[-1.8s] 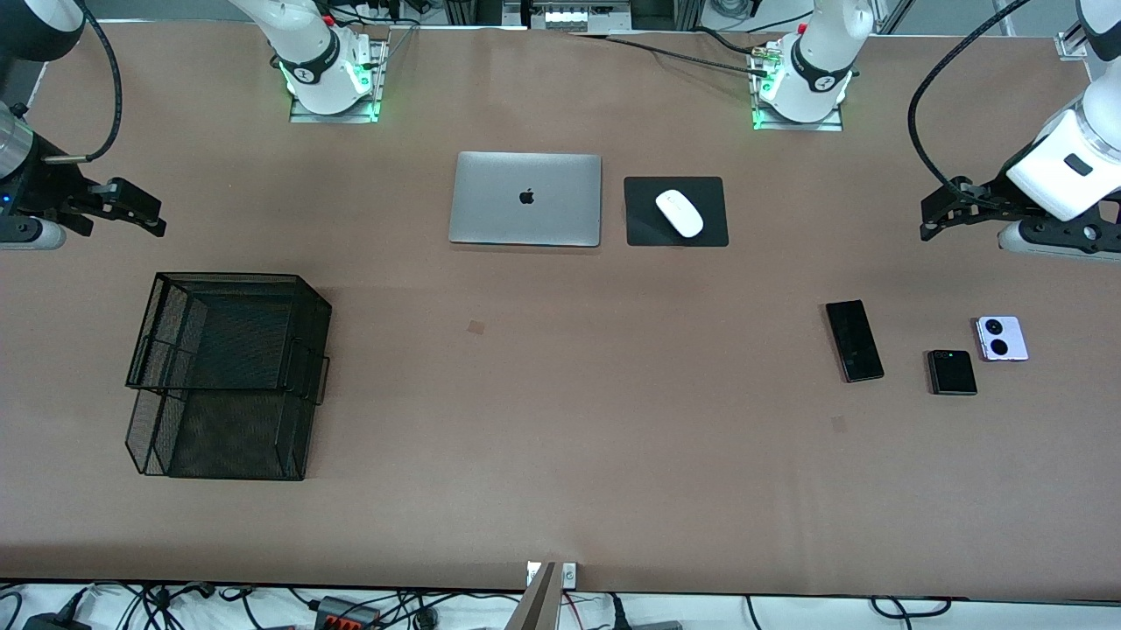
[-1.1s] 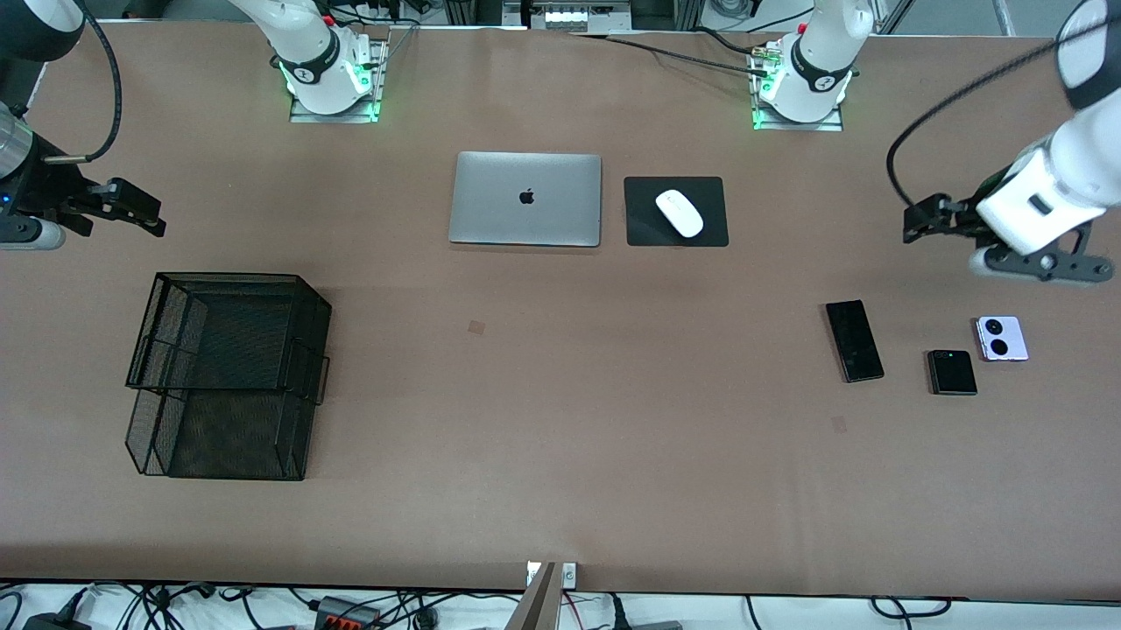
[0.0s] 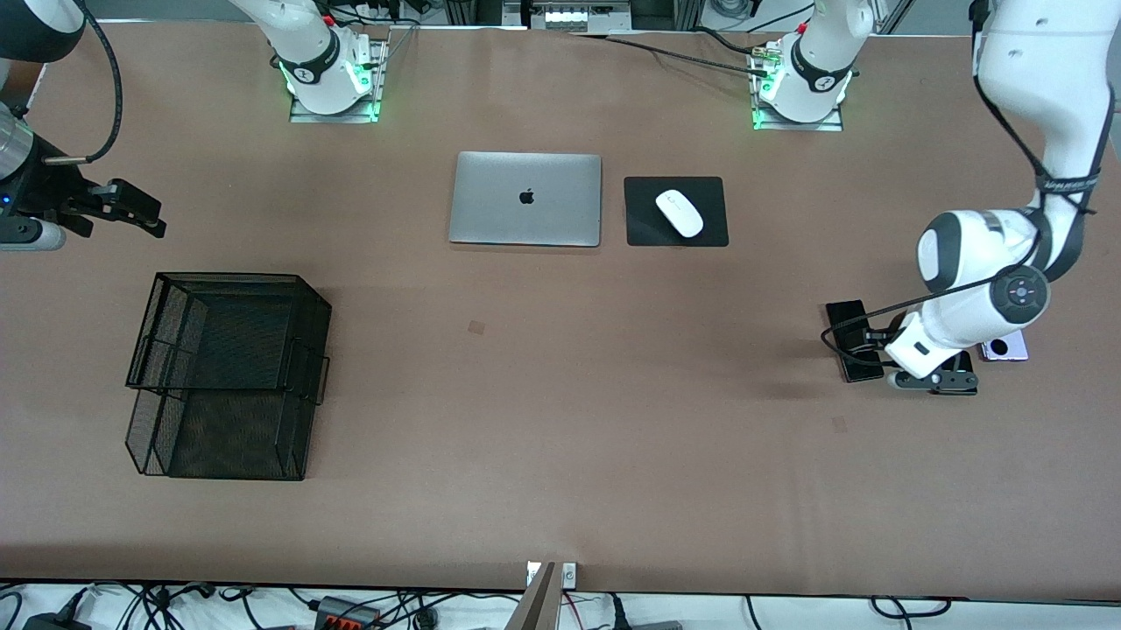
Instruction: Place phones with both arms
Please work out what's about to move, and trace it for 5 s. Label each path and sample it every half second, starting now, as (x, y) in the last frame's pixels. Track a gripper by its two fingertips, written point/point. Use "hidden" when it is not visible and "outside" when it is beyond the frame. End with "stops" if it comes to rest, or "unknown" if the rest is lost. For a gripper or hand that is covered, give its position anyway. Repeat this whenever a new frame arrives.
long black phone: (855, 340) (855, 340) (855, 341) (859, 350) (796, 348) (693, 340) (610, 336) (567, 329) stops
robot's left gripper: (851, 349)/(898, 349) (832, 348)/(876, 347) (838, 350)/(874, 348) (844, 359)/(883, 358) (792, 359)/(835, 364) (665, 342)/(707, 345) (584, 351)/(624, 351) (541, 328)/(578, 332) (536, 333)/(581, 337) (646, 346)/(700, 346) (808, 377)/(867, 388)
robot's right gripper: (92, 232)/(159, 232) (92, 232)/(159, 232) (92, 235)/(159, 236) (100, 250)/(166, 250) (109, 256)/(174, 256) (107, 257)/(173, 257) (139, 269)/(202, 267) (197, 290)/(255, 284) (215, 301)/(272, 294) (241, 304)/(298, 295) (362, 323)/(416, 308)

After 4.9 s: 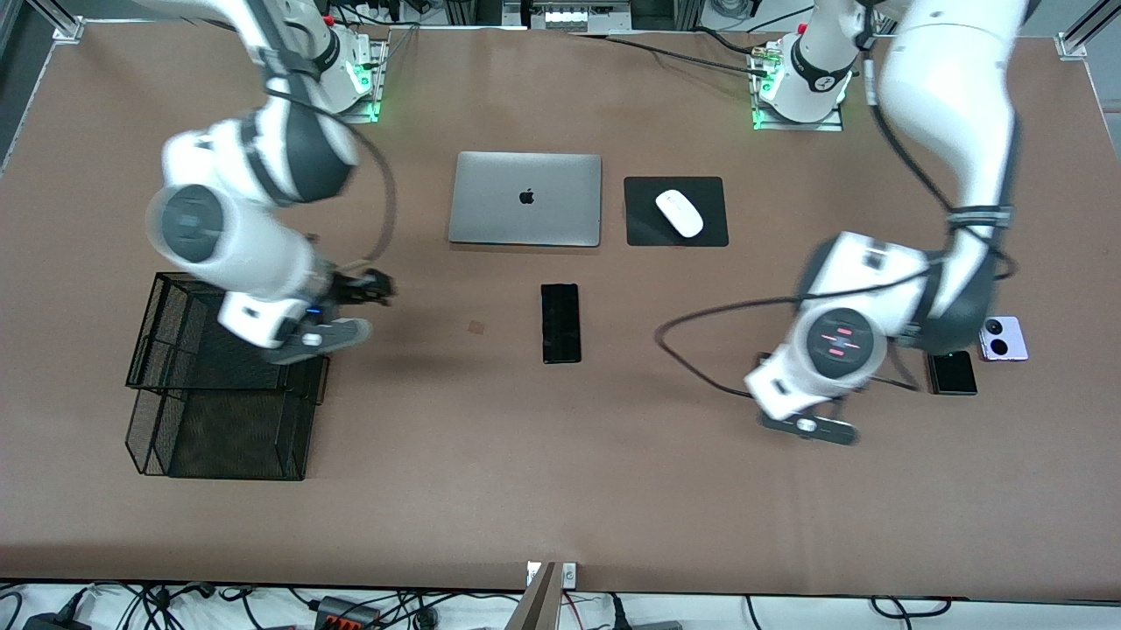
long black phone: (560, 324) (560, 324) (560, 324) (562, 324) (563, 324) (564, 324) (512, 337) (386, 333) (281, 305) (249, 304) (255, 323)
square black folded phone: (951, 371) (951, 371) (951, 371) (951, 371) (951, 371) (951, 371) (928, 371) (820, 347) (685, 326) hidden hidden
robot's left gripper: (779, 373)/(837, 383) (906, 385)/(966, 388) (941, 391)/(995, 395) (931, 384)/(981, 387) (929, 379)/(978, 381) (928, 378)/(968, 380) (915, 381)/(956, 386) (806, 347)/(848, 358) (595, 315)/(634, 322) (548, 315)/(584, 323) (574, 330)/(620, 336)
robot's right gripper: (333, 319)/(387, 303) (462, 336)/(511, 324) (518, 330)/(563, 322) (532, 326)/(576, 321) (537, 329)/(581, 325) (544, 329)/(580, 326) (505, 346)/(545, 346) (343, 342)/(387, 347) (248, 300)/(293, 305) (224, 303)/(266, 307) (229, 328)/(270, 330)

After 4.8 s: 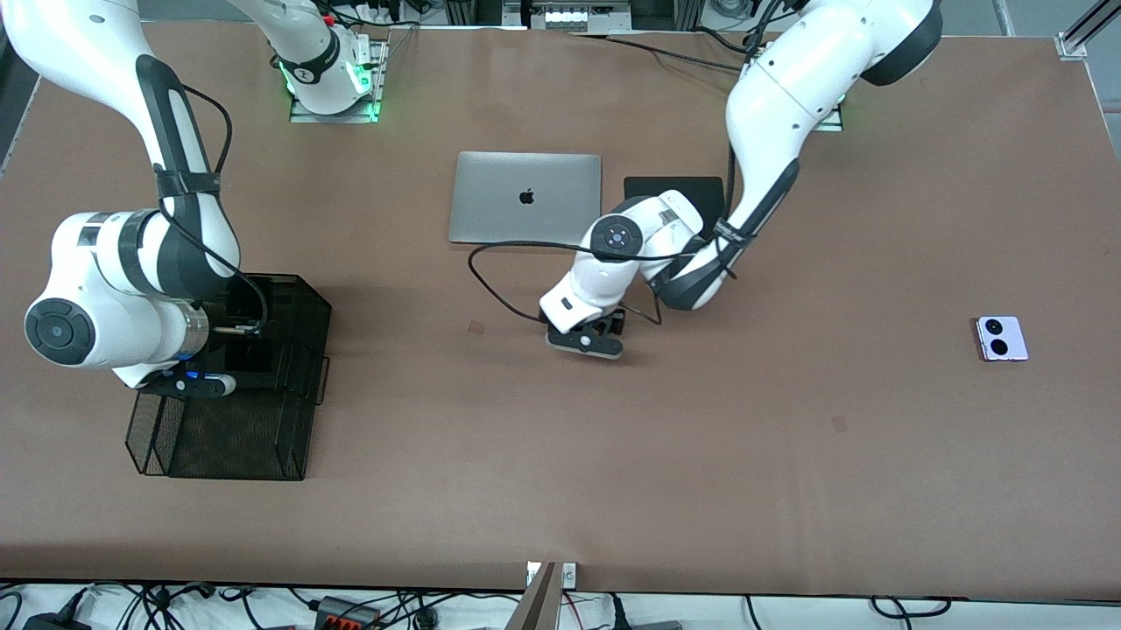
square black folded phone: hidden hidden (567, 317) (567, 317) (567, 317) (567, 317) (567, 317) (567, 317) (567, 317) (566, 317) (514, 336)
lilac folded phone: (1000, 338) hidden hidden hidden (1000, 338) (1001, 338) (1006, 336) (1002, 333) (941, 334) (873, 333) (786, 326)
robot's left gripper: (552, 325)/(596, 333) (677, 338)/(729, 335) (866, 351)/(921, 341) (969, 352)/(1021, 348) (986, 350)/(1034, 353) (975, 346)/(1020, 350) (977, 346)/(1016, 352) (986, 336)/(1029, 348) (896, 339)/(938, 355) (843, 337)/(885, 351) (767, 332)/(808, 344)
robot's right gripper: (229, 324)/(270, 327) (222, 330)/(274, 333) (245, 340)/(301, 337) (424, 332)/(476, 328) (522, 303)/(568, 308) (544, 297)/(588, 303) (553, 300)/(596, 306) (550, 307)/(594, 313) (548, 307)/(591, 314) (551, 307)/(587, 312) (500, 333)/(540, 342)

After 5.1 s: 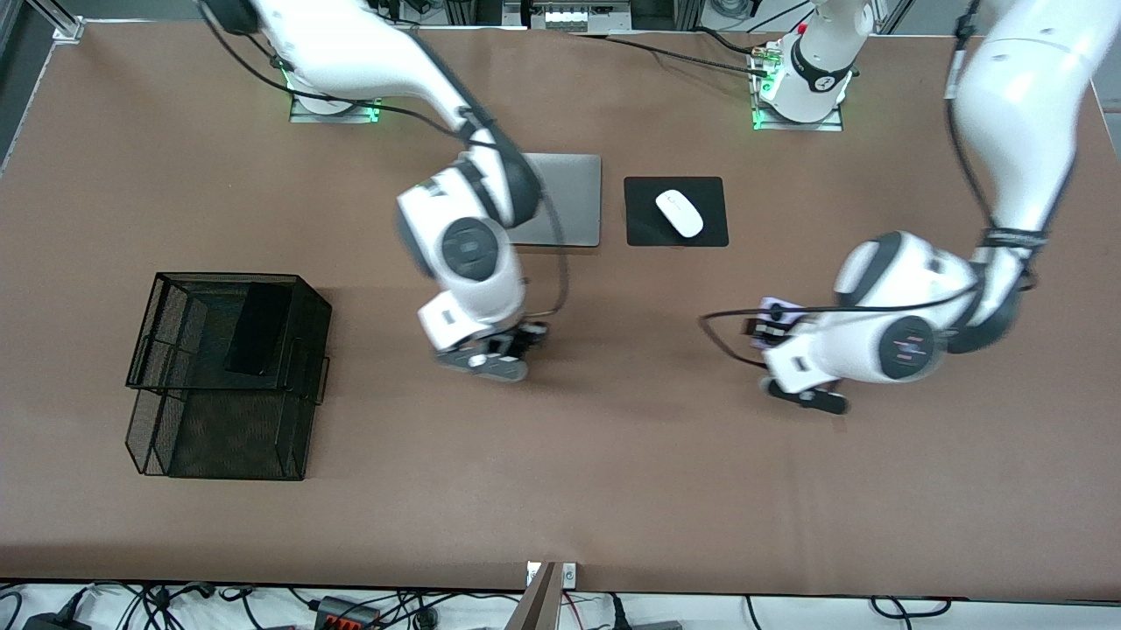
square black folded phone: (508, 338) (321, 355) (214, 328) (195, 332) stops
lilac folded phone: (778, 326) (648, 322) (557, 324) (533, 317) stops
robot's left gripper: (754, 331)/(795, 343) (629, 332)/(670, 336) (535, 334)/(572, 336) (509, 323)/(550, 328) (532, 335)/(577, 337) (632, 322)/(685, 324) (769, 309)/(832, 316) (866, 258)/(934, 269) (930, 225)/(1002, 230) (926, 227)/(999, 233) (931, 234)/(1004, 239)
robot's right gripper: (485, 335)/(527, 345) (306, 344)/(351, 346) (198, 314)/(242, 313) (174, 316)/(216, 316) (170, 325)/(216, 324) (200, 339)/(257, 334) (361, 371)/(411, 360) (459, 343)/(506, 340) (499, 321)/(544, 325) (509, 318)/(553, 324) (512, 316)/(553, 322)

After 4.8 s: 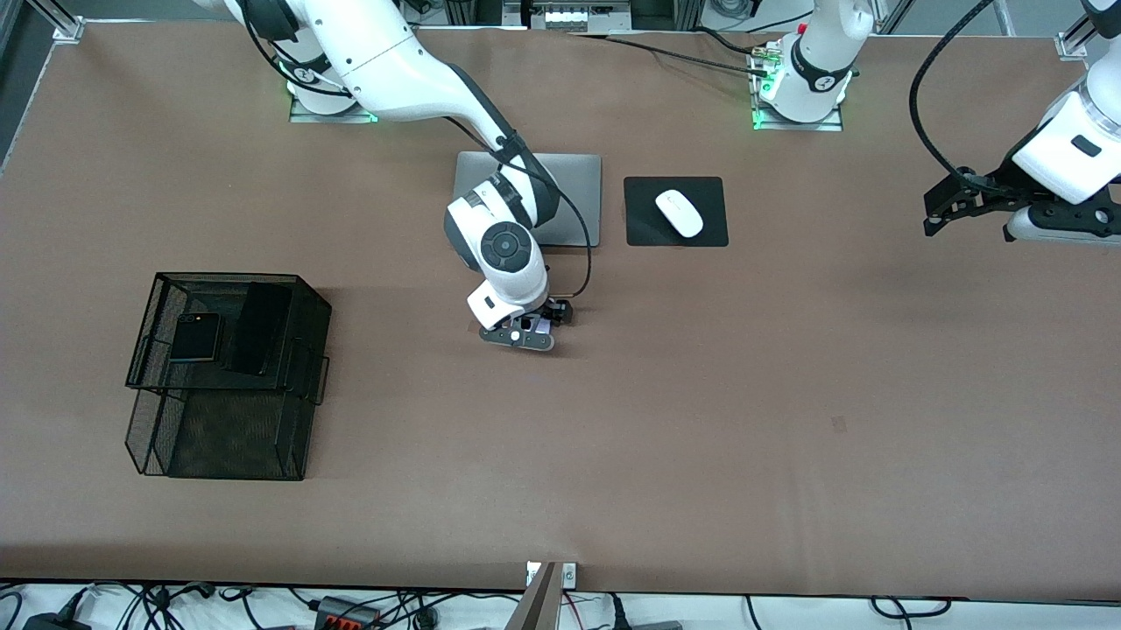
lilac folded phone: (532, 317) (530, 324) (464, 346) (347, 380) (230, 414) (216, 419) (225, 420) stops
robot's right gripper: (512, 316)/(555, 322) (515, 318)/(553, 323) (456, 368)/(497, 379) (297, 401)/(347, 407) (192, 418)/(242, 419) (199, 425)/(246, 425) (200, 422)/(248, 421) (168, 431)/(225, 430) (146, 377)/(205, 374) (134, 347)/(194, 347) (115, 337)/(177, 338)

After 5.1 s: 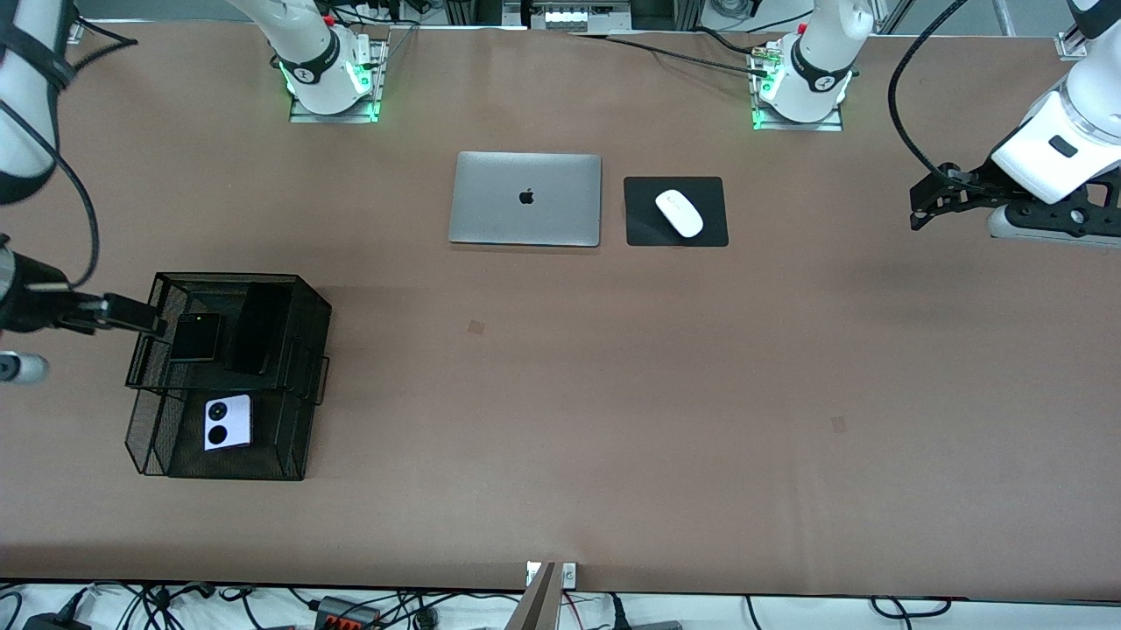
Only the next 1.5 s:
robot's right gripper: (98, 327)/(162, 329) (87, 293)/(155, 296) (106, 245)/(172, 247) (108, 232)/(174, 232)

